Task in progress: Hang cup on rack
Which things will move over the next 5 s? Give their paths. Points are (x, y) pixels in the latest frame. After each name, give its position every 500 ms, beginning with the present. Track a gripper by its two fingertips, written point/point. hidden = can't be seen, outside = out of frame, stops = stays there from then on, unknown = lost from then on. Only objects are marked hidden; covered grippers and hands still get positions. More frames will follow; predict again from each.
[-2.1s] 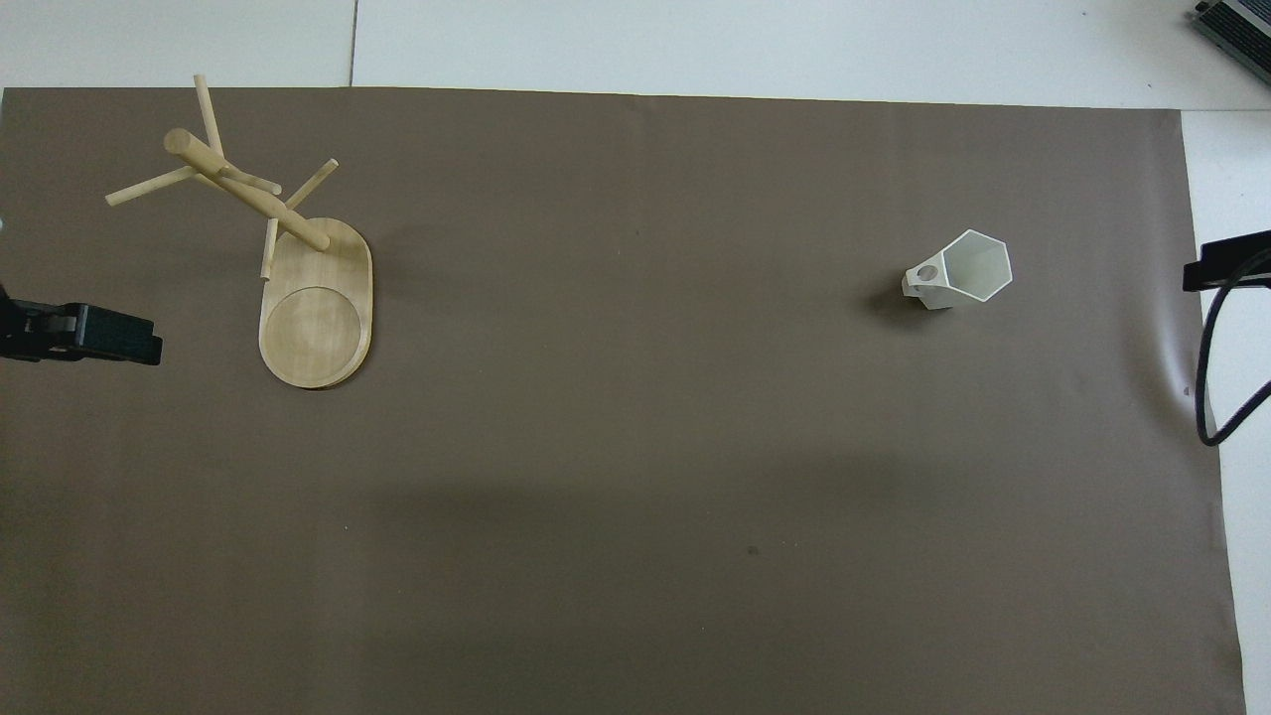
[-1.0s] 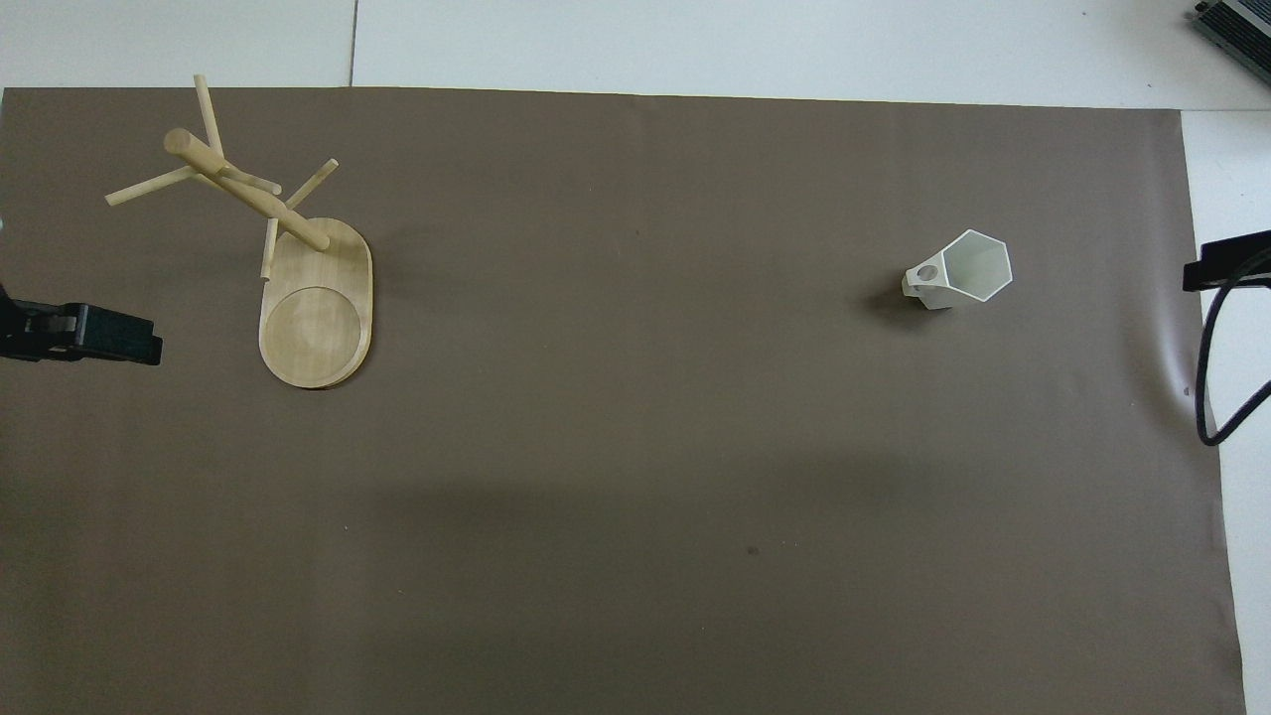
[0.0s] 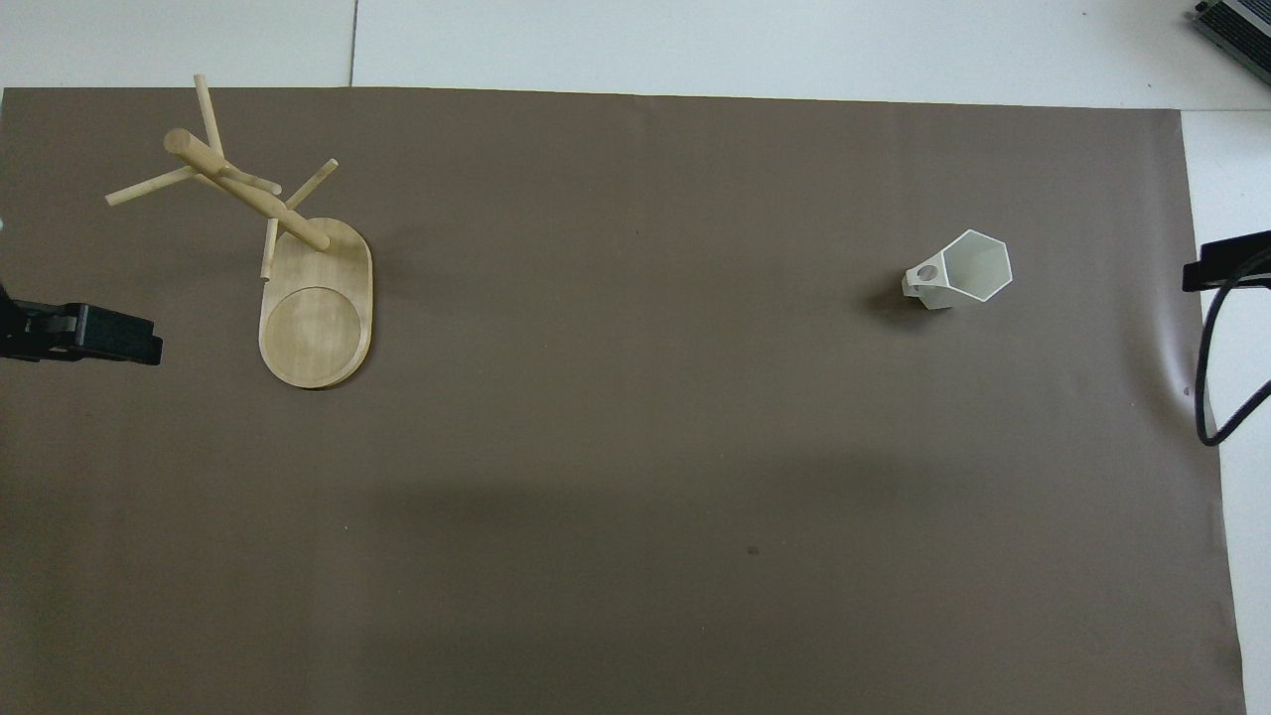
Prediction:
robot's left gripper: (148, 350)/(32, 347) (147, 350)/(32, 347) (149, 341)/(33, 338) (155, 341)/(39, 338) (156, 341)/(41, 338) (157, 342)/(41, 338) (157, 342)/(42, 338) (160, 342)/(45, 338) (162, 343)/(47, 339) (179, 363)/(66, 358) (178, 366)/(65, 362)
robot's right gripper: outside/(1194, 278) outside/(1194, 279) outside/(1181, 286) outside/(1179, 286) outside/(1179, 286) outside/(1179, 286) outside/(1172, 272) (1167, 248)/(1078, 242) (1093, 236)/(1016, 232) (1073, 241)/(999, 239) (1042, 246)/(971, 245)

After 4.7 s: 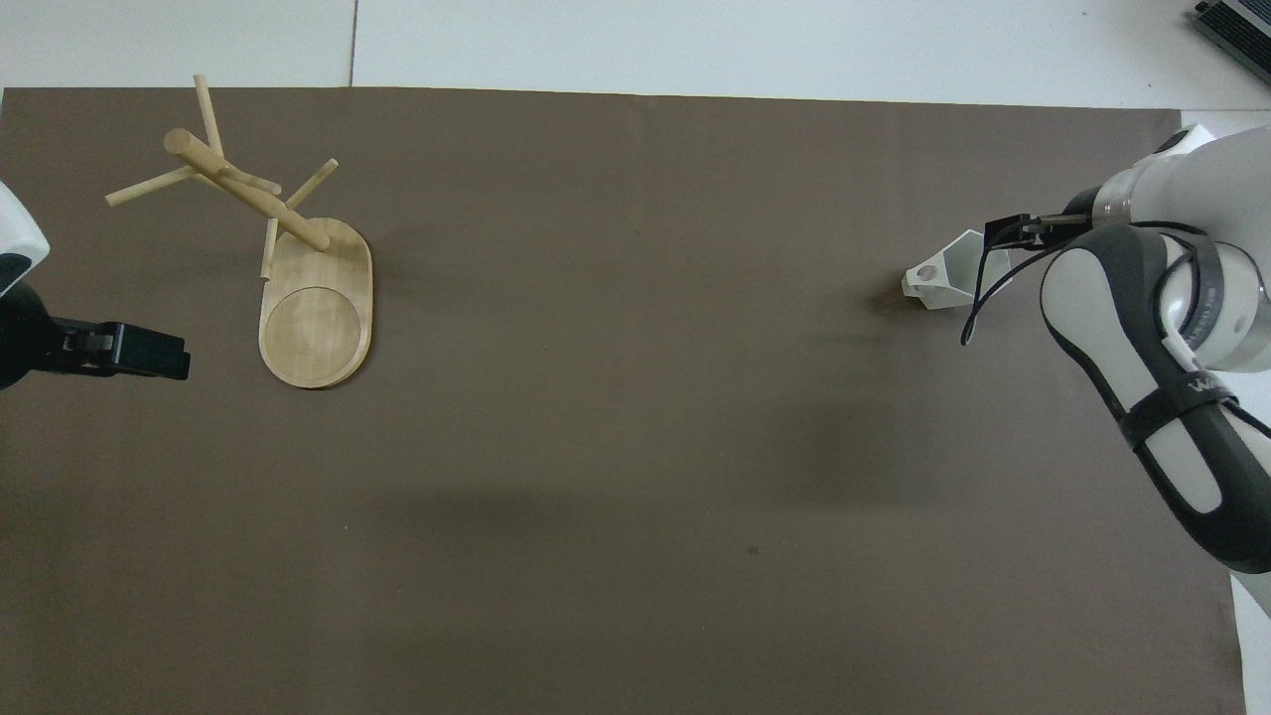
white hexagonal cup: (961, 270) (961, 270) (961, 270) (961, 270) (961, 270) (961, 270) (956, 267) (901, 242) (806, 211) (615, 203) (453, 263)
robot's left gripper: (177, 365)/(63, 361) (179, 368)/(67, 364) (180, 368)/(67, 364) (171, 356)/(57, 352) (174, 345)/(61, 341) (181, 352)/(69, 348) (185, 358)/(75, 360) (210, 374)/(104, 398) (251, 365)/(171, 440) (235, 341)/(192, 448) (250, 274)/(242, 389)
robot's right gripper: (1057, 244)/(986, 242) (1042, 245)/(971, 247) (1039, 248)/(971, 255) (1029, 254)/(970, 259) (1014, 257)/(977, 258) (1000, 257)/(977, 258) (988, 257)/(984, 257) (979, 250)/(975, 250) (842, 206)/(838, 206) (660, 202)/(656, 201) (504, 262)/(499, 261)

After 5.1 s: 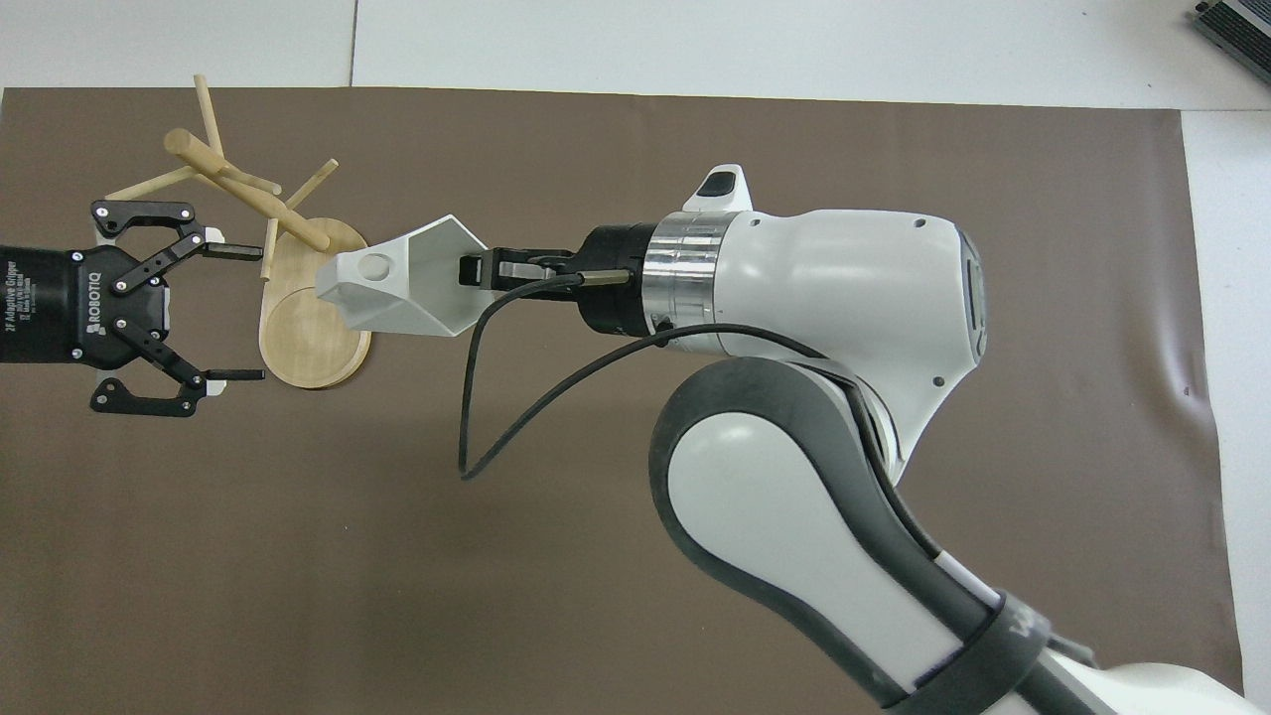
white hexagonal cup: (407, 280) (367, 292) (361, 296) (361, 298) (367, 291) (375, 292) (375, 292) (375, 286) (390, 288) (403, 258) (381, 245)
robot's left gripper: (257, 257)/(257, 370) (288, 267)/(292, 371) (304, 252)/(310, 359) (326, 246)/(333, 354) (343, 261)/(348, 339) (348, 262)/(354, 340) (349, 262)/(354, 340) (347, 259)/(353, 337) (353, 278)/(363, 349) (369, 262)/(400, 316) (340, 258)/(378, 304)
robot's right gripper: (472, 270)/(467, 269) (430, 281)/(426, 281) (426, 284)/(422, 284) (427, 286)/(422, 286) (432, 279)/(427, 279) (448, 286)/(405, 283) (491, 279)/(408, 271) (667, 223)/(593, 211) (966, 249)/(875, 251) (1146, 257)/(1048, 247) (1190, 259)/(1091, 245)

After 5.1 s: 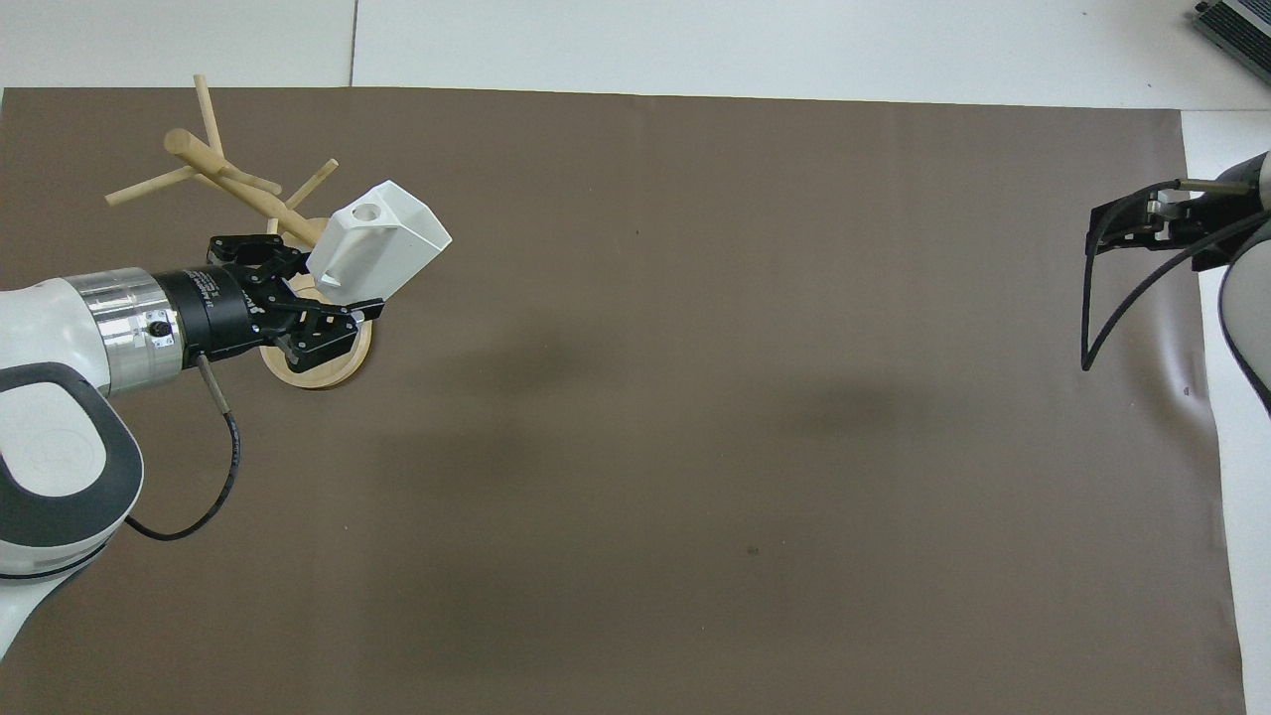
white hexagonal cup: (377, 244) (356, 231) (349, 219) (335, 209) (323, 202) (312, 197) (306, 195) (295, 191) (284, 190) stops
robot's left gripper: (336, 258)/(375, 302) (316, 252)/(360, 288) (313, 245)/(359, 275) (297, 236)/(346, 262) (287, 231)/(338, 253) (281, 229)/(332, 247) (277, 229)/(328, 244) (269, 228)/(319, 238) (265, 228)/(316, 236) (250, 228)/(301, 232) (235, 230)/(305, 235)
robot's right gripper: (1193, 259)/(1093, 245) (1199, 268)/(1098, 253) (1197, 296)/(1093, 275) (1251, 294)/(1147, 278) (1258, 290)/(1153, 275) (1263, 289)/(1158, 277) (1267, 290)/(1161, 278) stops

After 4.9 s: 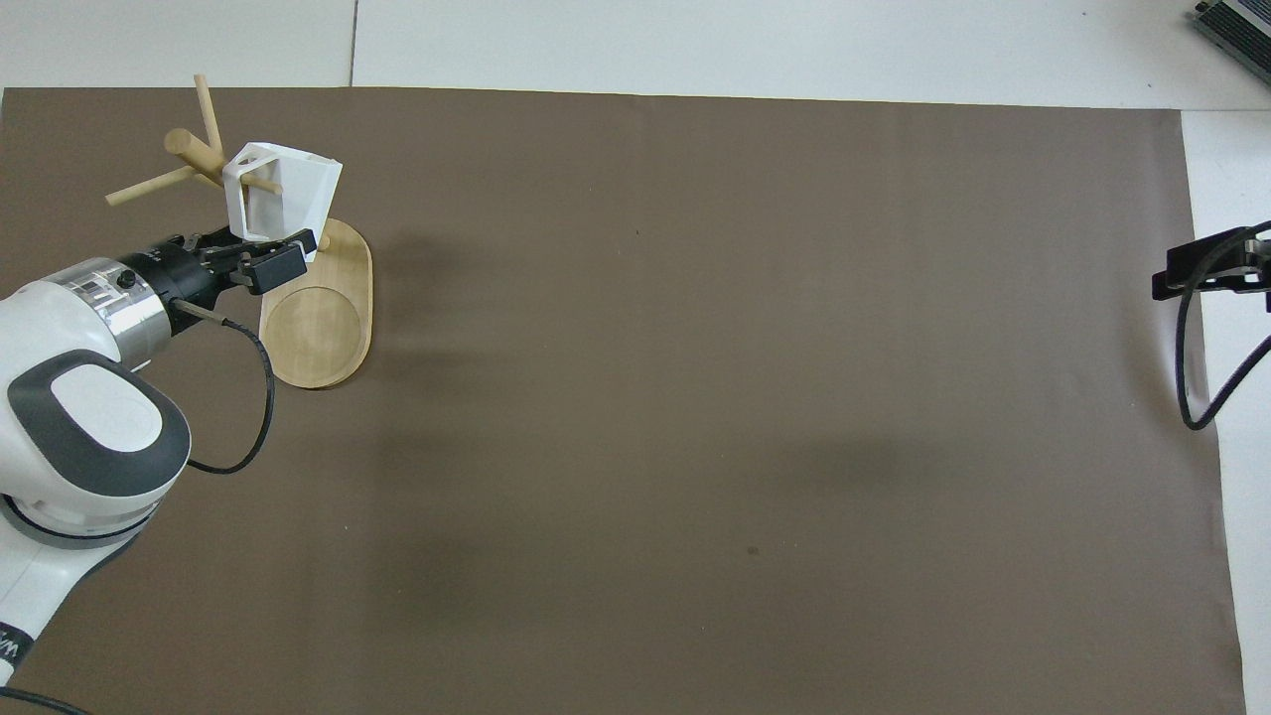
robot's left gripper: (235, 230)/(305, 235) (246, 231)/(317, 245) (206, 253)/(280, 290) (167, 271)/(243, 329) (160, 262)/(206, 351) (149, 239)/(143, 339) (136, 248)/(82, 332) (81, 286)/outside (119, 332)/(2, 337) (137, 315)/(21, 319) (113, 322)/outside

